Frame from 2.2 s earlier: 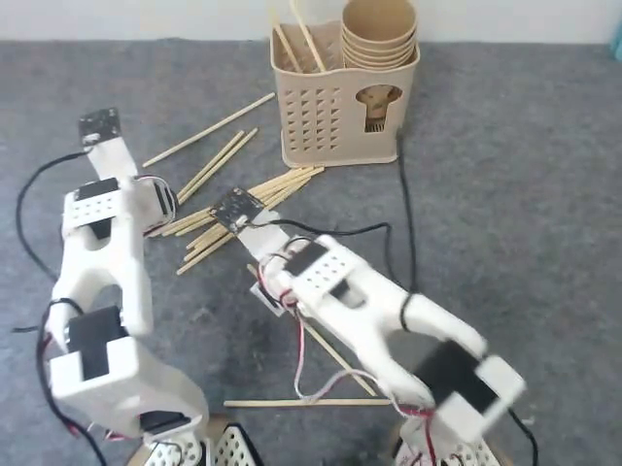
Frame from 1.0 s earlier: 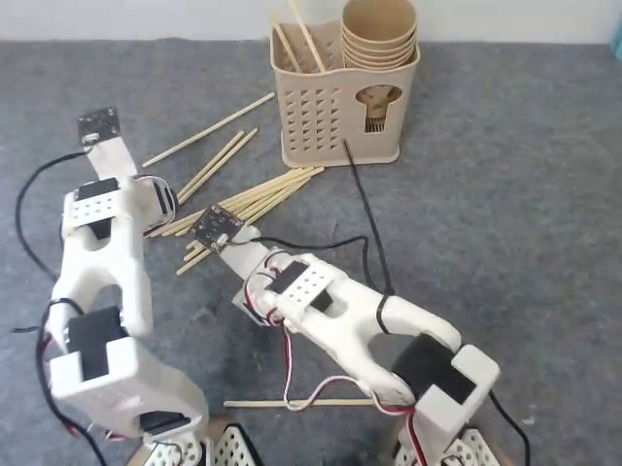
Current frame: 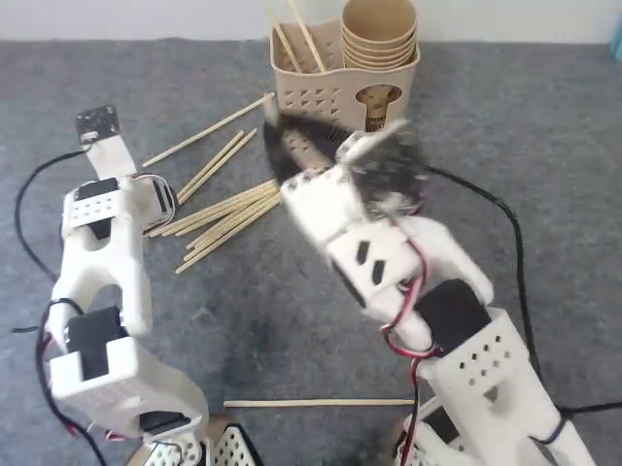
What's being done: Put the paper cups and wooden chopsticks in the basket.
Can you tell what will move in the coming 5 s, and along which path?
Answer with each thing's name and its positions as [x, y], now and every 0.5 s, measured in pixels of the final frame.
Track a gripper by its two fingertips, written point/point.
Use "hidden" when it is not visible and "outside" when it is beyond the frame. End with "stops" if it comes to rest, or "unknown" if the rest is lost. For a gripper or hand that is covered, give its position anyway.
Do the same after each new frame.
wooden chopstick: [294, 184] hidden hidden hidden hidden hidden hidden hidden hidden hidden [332, 66]
left gripper: [138, 216]/[155, 211] [138, 216]/[155, 211] [138, 215]/[156, 210] [139, 215]/[156, 210] [139, 215]/[156, 210] [139, 215]/[156, 210] [139, 215]/[156, 210] [139, 215]/[156, 210] [139, 215]/[156, 210] [139, 213]/[162, 208] [137, 202]/[166, 197]
right gripper: [268, 122]/[279, 116] [342, 0]/[354, 0] [321, 0]/[331, 0] [312, 0]/[323, 0] [301, 0]/[314, 0] [279, 3]/[291, 2] [270, 13]/[281, 11] [263, 8]/[275, 5] [267, 33]/[278, 31] [359, 133]/[373, 130] [442, 233]/[457, 231]

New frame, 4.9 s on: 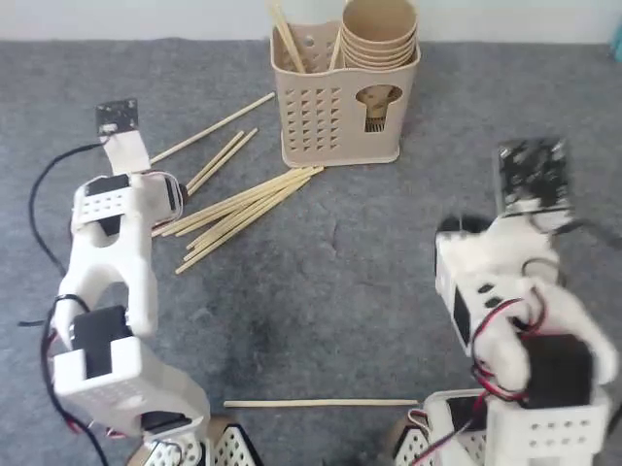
wooden chopstick: [209, 130] [209, 130] [209, 130] [209, 130] [202, 143] [181, 141] [124, 128] [82, 128] [92, 132] [144, 110] [195, 89]
left gripper: [140, 212]/[167, 206] [126, 161]/[160, 161] [144, 144]/[176, 151] [163, 142]/[189, 157] [191, 151]/[197, 156] [169, 148]/[176, 152] [113, 137]/[120, 141] [75, 133]/[83, 137] [88, 133]/[96, 136] [137, 121]/[146, 124] [187, 100]/[197, 101]
right gripper: [447, 221]/[463, 218] [421, 282]/[432, 280] stops

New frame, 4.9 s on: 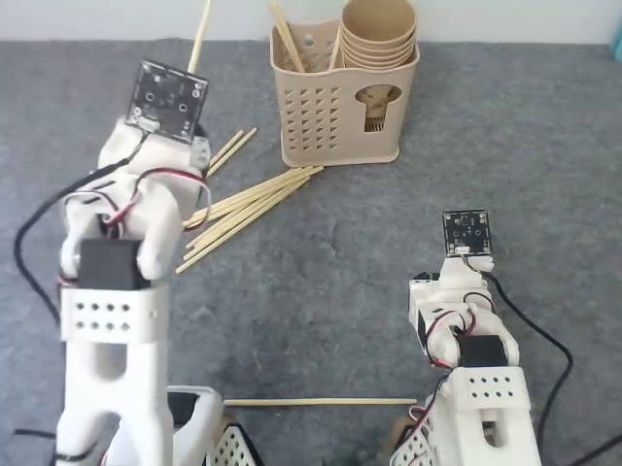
wooden chopstick: [186, 92] [232, 78] [275, 53] [290, 54] [306, 55] [317, 58] [315, 64] stops
left gripper: [177, 112]/[187, 114] [227, 52]/[237, 52] [271, 7]/[280, 7] [283, 7]/[300, 9] [295, 8]/[320, 12] [275, 18]/[307, 21] [152, 96]/[190, 91] [108, 193]/[144, 183] [92, 232]/[124, 219] [49, 250]/[78, 233] [14, 268]/[39, 247]
right gripper: [420, 277]/[431, 275] [420, 277]/[431, 275] [420, 277]/[431, 275] [419, 278]/[431, 276] [418, 279]/[430, 277] [418, 281]/[430, 278] [411, 298]/[423, 294] [383, 334]/[394, 326] [336, 361]/[347, 348] [288, 394]/[294, 379] [278, 407]/[280, 398]

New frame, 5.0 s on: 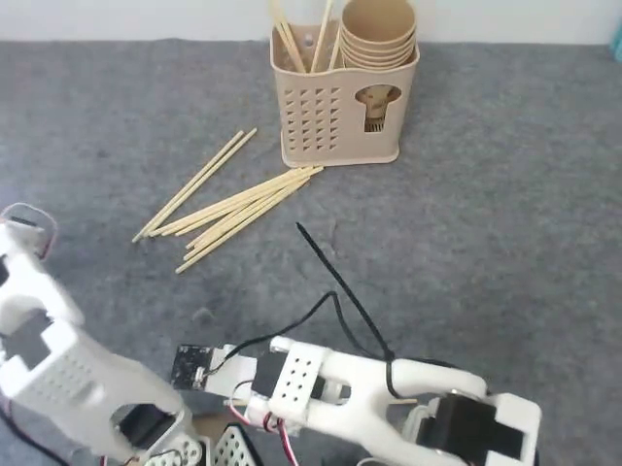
wooden chopstick: [321, 402] hidden [356, 282] [392, 255] [423, 252] [428, 266] [429, 267] [445, 226] [444, 175] [402, 81] [350, 16]
wooden chopstick: [188, 186] [188, 186] [188, 186] [188, 186] [188, 186] [188, 186] [189, 182] [173, 178] [152, 156] [124, 150] hidden
wooden chopstick: [200, 182] [200, 182] [200, 182] [200, 182] [200, 182] [200, 182] [190, 187] [176, 202] stops
left gripper: [14, 268]/[39, 247] [14, 268]/[39, 247] [77, 208]/[110, 194] [147, 158]/[182, 156] [192, 141]/[225, 149] [204, 145]/[232, 156] [208, 152]/[220, 159] [195, 148]/[202, 153] [165, 115]/[173, 117] [116, 91]/[125, 90] [47, 39]/[56, 36]
right gripper: [278, 407]/[280, 398] [290, 392]/[294, 384] [322, 292]/[332, 285] [383, 234]/[396, 230] [420, 237]/[435, 236] [426, 252]/[440, 250] [427, 253]/[442, 251] [439, 221]/[455, 217] [438, 172]/[455, 168] [409, 67]/[428, 65] [365, 8]/[382, 8]

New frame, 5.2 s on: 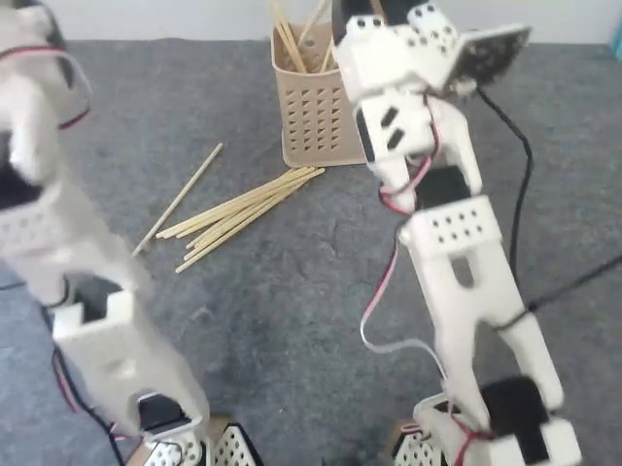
wooden chopstick: [328, 0] [332, 16] [336, 32] [338, 52] [338, 61] stops
wooden chopstick: hidden hidden [52, 194] [61, 169] [114, 106] hidden hidden hidden hidden [304, 60] [304, 60]
left gripper: [15, 10]/[24, 6] [12, 53]/[21, 48] [9, 95]/[19, 90] [12, 92]/[23, 86] [81, 33]/[94, 28] [177, 6]/[189, 5] [254, 0]/[265, 0] [282, 0]/[293, 0] [278, 0]/[305, 0] [227, 23]/[266, 23] [169, 104]/[207, 104]
right gripper: [345, 0]/[361, 0] [338, 9]/[354, 8] [331, 18]/[347, 16] [340, 53]/[360, 51] [381, 141]/[401, 139] [393, 209]/[411, 207] [387, 232]/[404, 230] [382, 230]/[398, 229] stops

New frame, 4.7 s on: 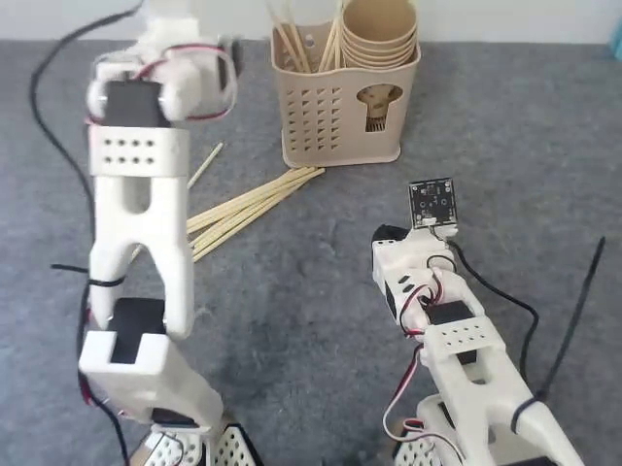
wooden chopstick: [173, 206] [173, 206] [174, 204] [144, 201] [93, 197] hidden hidden hidden hidden hidden hidden
wooden chopstick: [243, 225] [243, 225] [243, 225] [243, 225] [243, 225] [243, 225] [243, 225] [247, 225] [265, 226] [286, 243] [312, 229]
left gripper: [196, 39]/[235, 39] [151, 148]/[189, 148] [165, 170]/[196, 177] [142, 174]/[165, 181] [93, 165]/[107, 169] [31, 155]/[40, 155] outside outside outside outside [0, 243]/[0, 237]
right gripper: [382, 230]/[398, 229] [382, 230]/[398, 229] [382, 230]/[398, 229] [372, 236]/[388, 234] [354, 246]/[370, 243] [326, 237]/[343, 233] [288, 196]/[306, 197] [283, 192]/[299, 195] [289, 192]/[299, 196] [304, 196]/[312, 199] [322, 180]/[330, 182]

